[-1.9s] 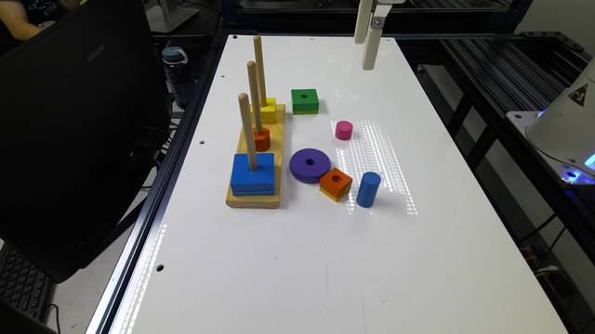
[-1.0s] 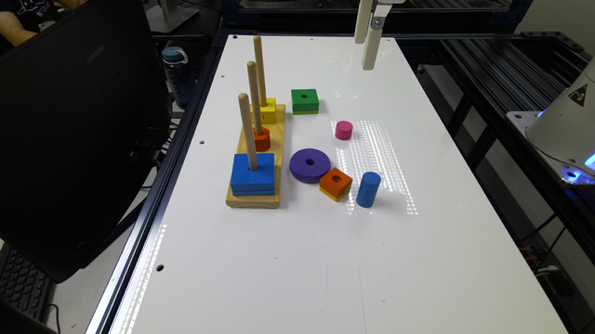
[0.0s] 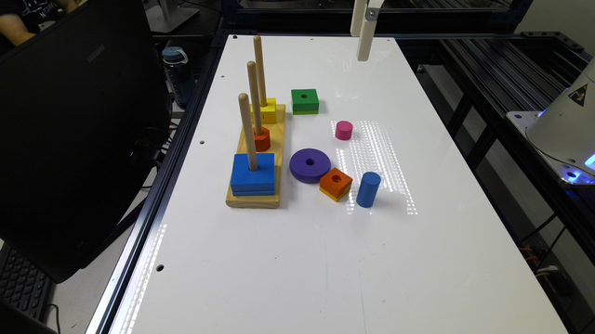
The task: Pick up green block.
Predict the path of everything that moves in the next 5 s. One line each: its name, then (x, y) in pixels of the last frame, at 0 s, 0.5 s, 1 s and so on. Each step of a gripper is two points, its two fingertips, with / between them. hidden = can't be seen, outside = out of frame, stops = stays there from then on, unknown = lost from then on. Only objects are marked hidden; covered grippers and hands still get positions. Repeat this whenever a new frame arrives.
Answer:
robot gripper: (363, 59)/(355, 35) (352, 58)/(346, 34) (340, 54)/(336, 31) (333, 49)/(329, 26) (331, 45)/(327, 24) (330, 49)/(326, 28) (327, 57)/(323, 35) (326, 62)/(322, 40) (324, 63)/(321, 42) (319, 63)/(317, 42) (315, 66)/(313, 45)

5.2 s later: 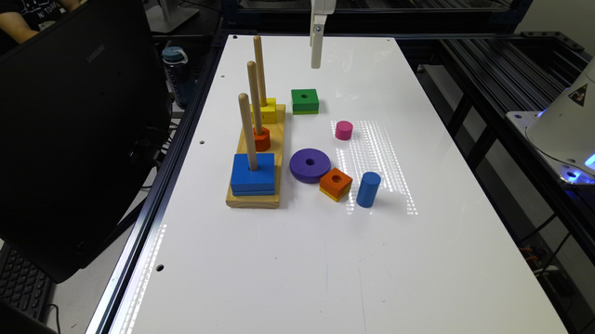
robot gripper: (315, 67)/(313, 45) (313, 78)/(311, 56) (312, 85)/(311, 64) (312, 93)/(310, 71) (311, 96)/(309, 75) (310, 106)/(308, 83) (310, 107)/(308, 85) (310, 116)/(308, 93) (307, 119)/(305, 97) stops

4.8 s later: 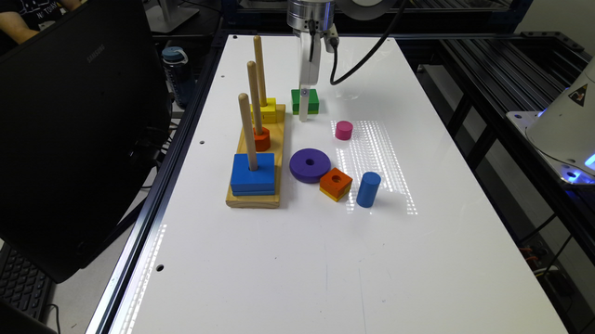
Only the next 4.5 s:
green block: (305, 101) (305, 102) (304, 103) (304, 103) (304, 103) (302, 99) (304, 84) (305, 69) (306, 61) (311, 50)
robot gripper: (303, 120)/(302, 97) (303, 118)/(302, 100) (303, 117)/(302, 101) (303, 117)/(302, 101) (303, 117)/(302, 101) (302, 114)/(301, 98) (303, 99)/(302, 83) (304, 85)/(303, 69) (304, 77)/(304, 61) (310, 66)/(309, 50)

